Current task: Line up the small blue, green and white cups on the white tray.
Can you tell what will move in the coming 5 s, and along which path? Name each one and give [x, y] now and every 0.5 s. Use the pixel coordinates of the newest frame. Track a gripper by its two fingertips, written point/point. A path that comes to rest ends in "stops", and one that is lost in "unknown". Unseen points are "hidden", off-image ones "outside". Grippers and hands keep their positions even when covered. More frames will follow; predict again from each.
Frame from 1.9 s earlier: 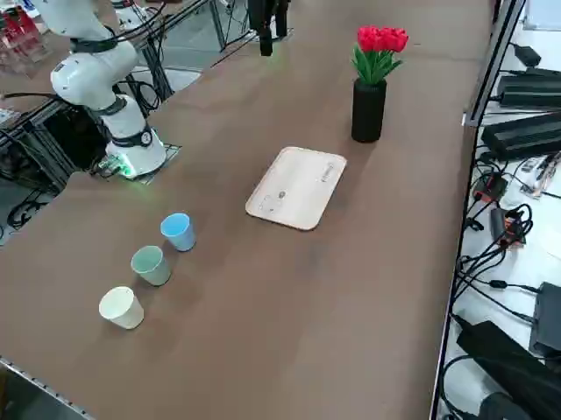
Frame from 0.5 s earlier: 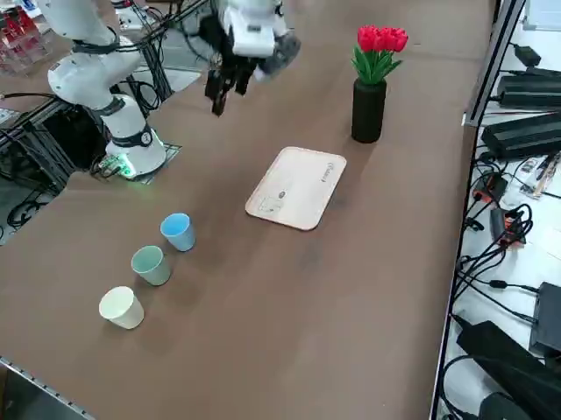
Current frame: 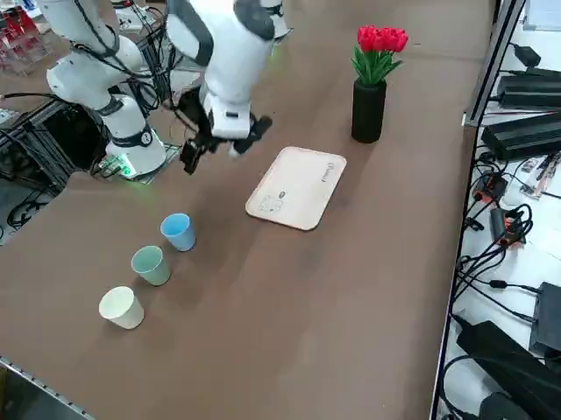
small blue cup: [178, 232] [178, 232] [178, 232] [178, 231] [178, 231] [193, 216] [224, 187] [258, 159] [296, 140] [301, 145] [306, 150]
gripper: [188, 172]/[211, 152] [163, 210]/[185, 186] [169, 215]/[188, 192] [174, 223]/[191, 201] [181, 223]/[189, 214] [185, 220]/[186, 219] [207, 192]/[208, 191] [268, 145]/[269, 144] [307, 133]/[308, 133] [314, 145]/[315, 145] [315, 144]/[316, 144]

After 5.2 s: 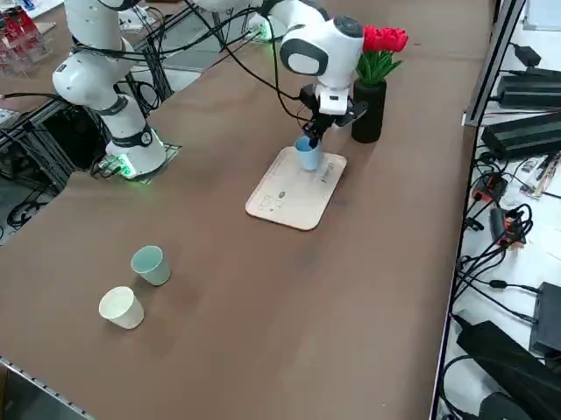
small green cup: [151, 265] [151, 265] [151, 265] [151, 265] [151, 265] [151, 265] [151, 265] [150, 265] [149, 264] [160, 253] [203, 210]
gripper: [315, 144]/[316, 144] [315, 144]/[316, 143] [309, 145]/[323, 135] [293, 116]/[315, 104] [239, 138]/[274, 130] [176, 214]/[216, 220] [138, 244]/[174, 256] [141, 256]/[171, 267] [151, 263]/[168, 269] [164, 265]/[164, 265] [189, 230]/[190, 230]

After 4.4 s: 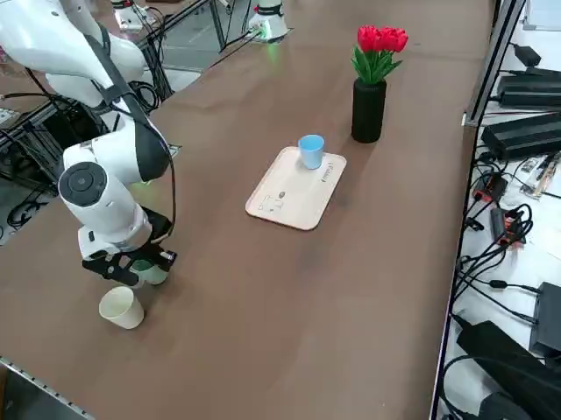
small green cup: [149, 264] [192, 221] [235, 178] [261, 174] [286, 171] [299, 170] stops
gripper: [161, 265]/[165, 267] [176, 245]/[177, 245] [247, 178]/[247, 178] [302, 160]/[302, 160] [309, 169]/[310, 170] [313, 171]/[313, 171] [312, 173]/[312, 173] [308, 174]/[313, 175] [297, 163]/[322, 167] [254, 169]/[289, 174] [169, 237]/[207, 243]

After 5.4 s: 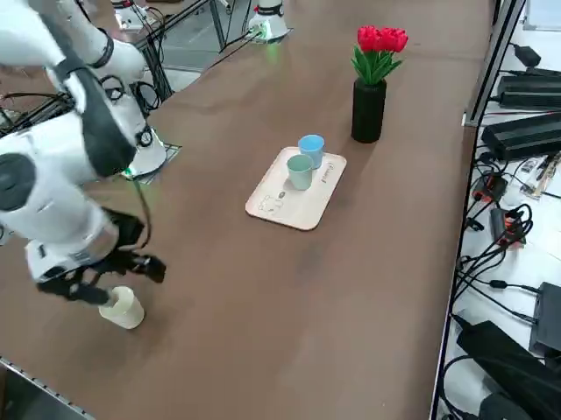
small white cup: [122, 307] [122, 307] [121, 307] [138, 288] [173, 250] [209, 213] [239, 202] [270, 192] [286, 188] [286, 191] [287, 193]
gripper: [123, 272]/[160, 280] [116, 299]/[149, 308] [119, 306]/[145, 315] [139, 310]/[140, 311] [154, 281]/[155, 281] [226, 215]/[227, 215] [283, 186]/[284, 186] [293, 187]/[294, 187] [299, 192]/[300, 192] [298, 196]/[299, 197] [295, 199]/[301, 201]

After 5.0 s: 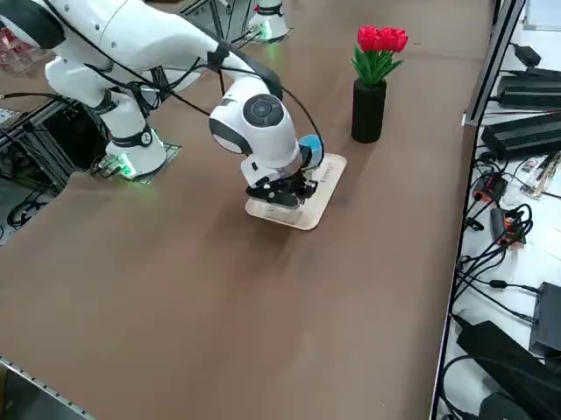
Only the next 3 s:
gripper: [295, 199]/[301, 201] [280, 178]/[307, 186] [270, 133]/[306, 137] [246, 102]/[284, 92] [250, 95]/[278, 74] [273, 76]/[290, 54] [288, 54]/[300, 35]

